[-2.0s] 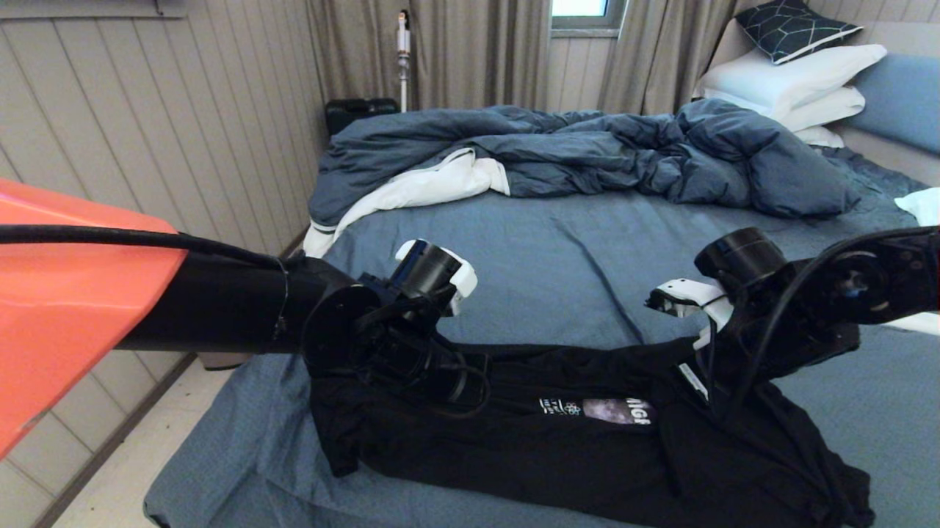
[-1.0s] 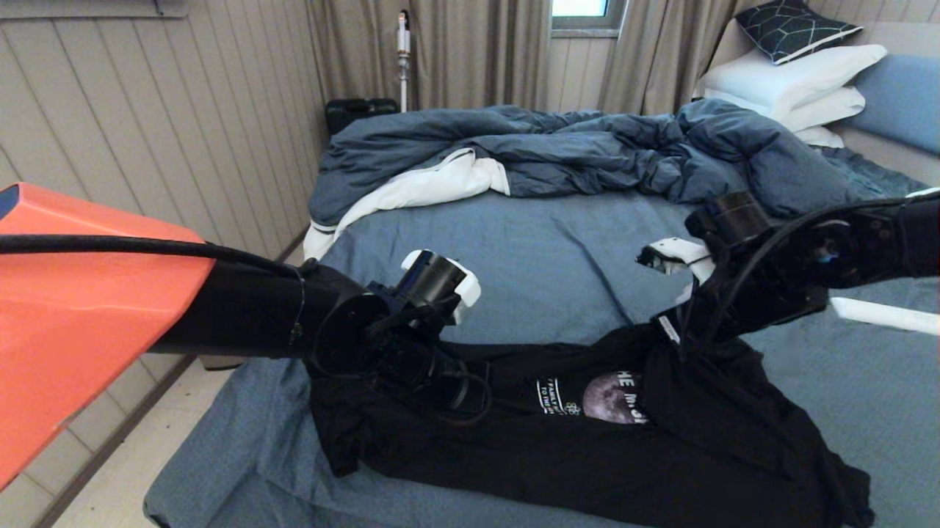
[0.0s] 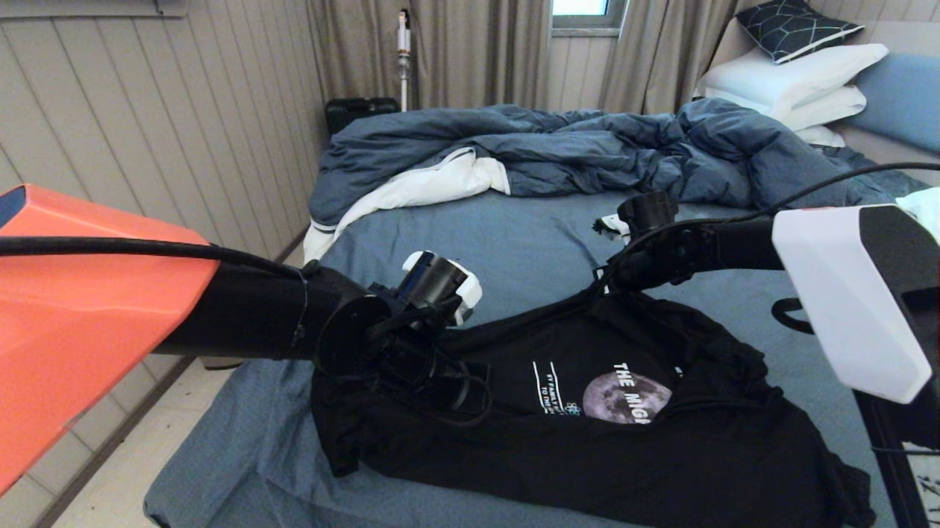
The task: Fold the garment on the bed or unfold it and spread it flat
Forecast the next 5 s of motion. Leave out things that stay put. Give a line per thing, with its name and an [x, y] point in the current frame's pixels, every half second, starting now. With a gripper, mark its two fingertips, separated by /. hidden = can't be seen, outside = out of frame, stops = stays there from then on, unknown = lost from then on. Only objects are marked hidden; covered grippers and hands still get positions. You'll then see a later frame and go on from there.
robot's right gripper: [611, 284]/[613, 283] [612, 262]/[613, 262] [617, 259]/[619, 259] [600, 261]/[628, 256] [602, 247]/[649, 245] [607, 227]/[660, 227] [608, 238]/[663, 238] [649, 279]/[652, 279] [661, 341]/[663, 340] [655, 370]/[657, 370] [664, 394]/[666, 394]

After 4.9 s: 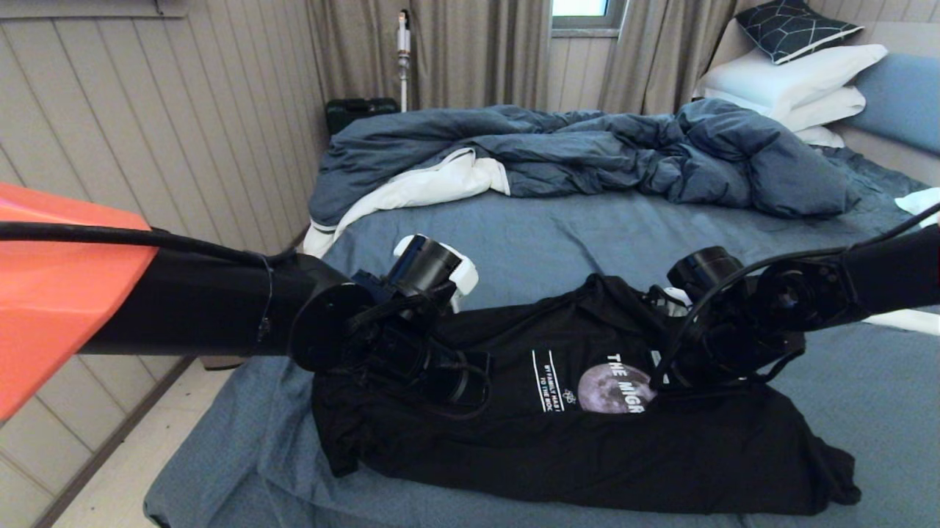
robot's right gripper: [663, 391]/[665, 391] [679, 418]/[681, 418] [721, 446]/[723, 446] [767, 478]/[770, 478] [753, 387]/[755, 387] [736, 381]/[741, 381] [713, 383]/[761, 381] [704, 386]/[741, 385] [737, 386]/[739, 386] [789, 427]/[792, 426] outside

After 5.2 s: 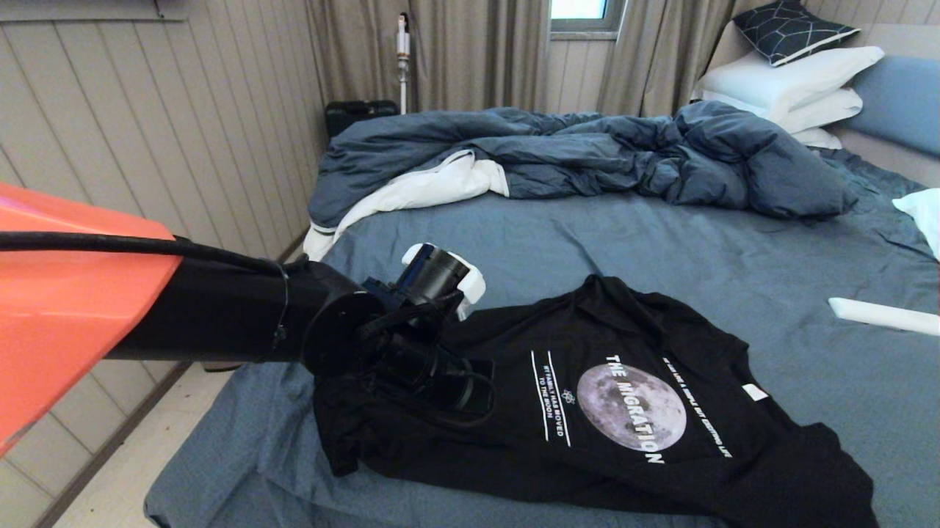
robot's left gripper: [477, 412]/[479, 412] [478, 414]/[479, 415] [478, 414]/[479, 415] [478, 413]/[480, 413] [478, 411]/[479, 411] [478, 409]/[479, 409] [459, 380]/[461, 380] [456, 397]/[457, 397] [442, 423]/[443, 423] [422, 424]/[423, 425] [402, 440]/[403, 440]
robot's right gripper: outside outside outside outside [896, 527]/outside [832, 455]/[905, 449] [728, 341]/[730, 341] [612, 314]/[613, 314] [556, 333]/[558, 333] [549, 344]/[551, 344] [547, 350]/[548, 350]

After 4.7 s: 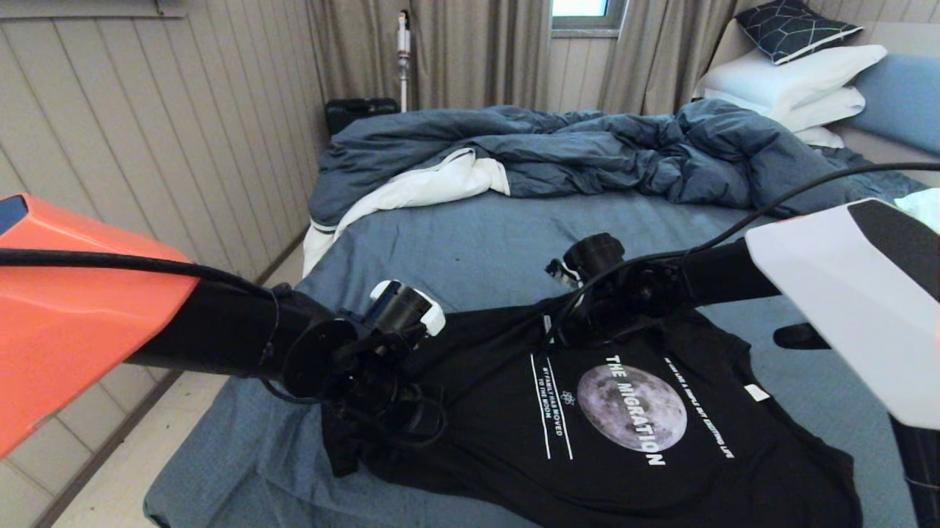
black moon-print T-shirt: [593, 419] [590, 421] [584, 424] [579, 428] stops
robot's left gripper: [416, 432]/[418, 432] [387, 451]/[388, 451] [363, 486]/[365, 486] outside outside [373, 433]/[374, 433] [374, 412]/[375, 413] [332, 357]/[334, 356] [337, 342]/[339, 342] [357, 363]/[373, 365] [331, 346]/[378, 358]
robot's right gripper: [547, 348]/[549, 348] [547, 350]/[548, 350] [548, 349]/[549, 349] [548, 348]/[550, 348] [549, 346]/[551, 346] [558, 334]/[559, 334] stops

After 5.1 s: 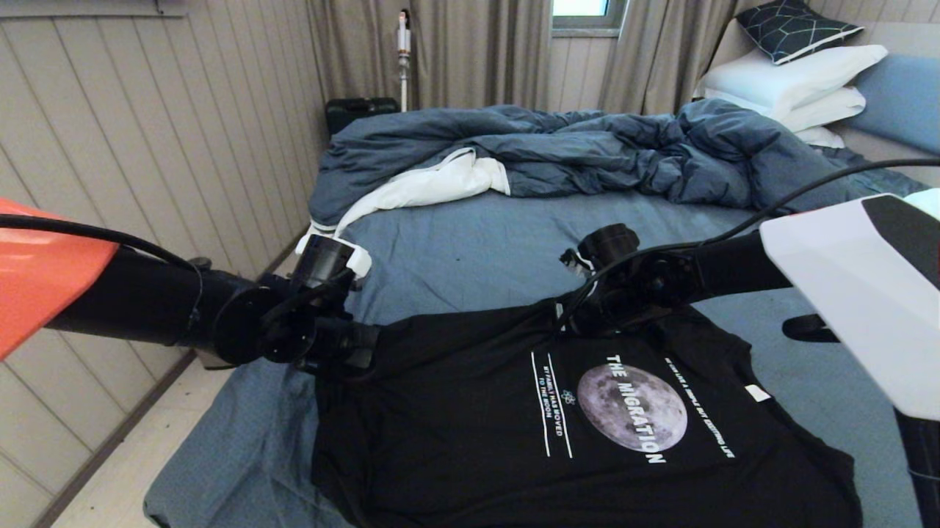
robot's left gripper: [327, 341]/[377, 356] [328, 347]/[384, 365] [341, 346]/[370, 355] [349, 328]/[351, 329] [335, 314]/[336, 315] [333, 313]/[340, 313] [313, 308]/[352, 308] [305, 299]/[361, 301] [324, 299]/[380, 319] [333, 297]/[384, 325] [345, 301]/[369, 315]

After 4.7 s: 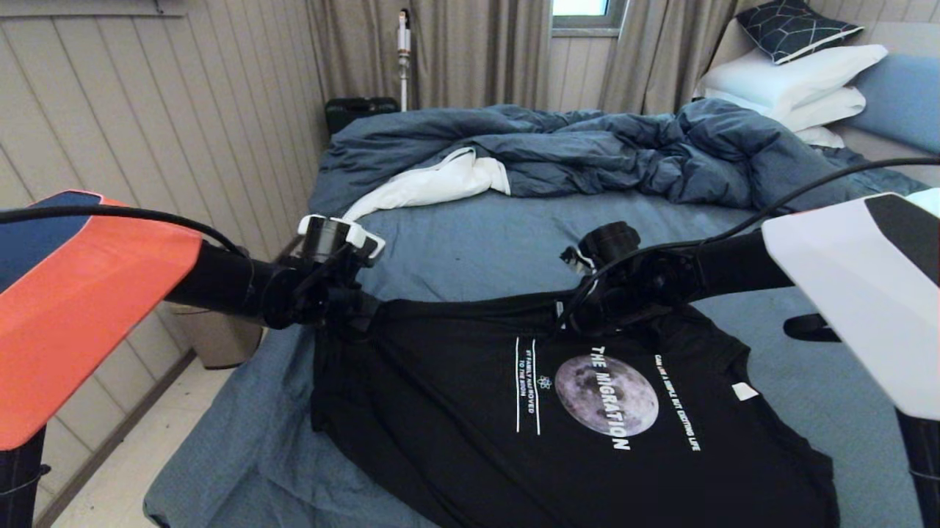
robot's left gripper: [338, 295]/[378, 319] [356, 290]/[356, 291] [355, 281]/[356, 281] [340, 275]/[364, 285] [328, 268]/[369, 285] [324, 248]/[373, 266] [323, 245]/[375, 262] [293, 215]/[357, 227] [292, 323]/[367, 322] [310, 356]/[345, 352] [347, 376]/[364, 374]

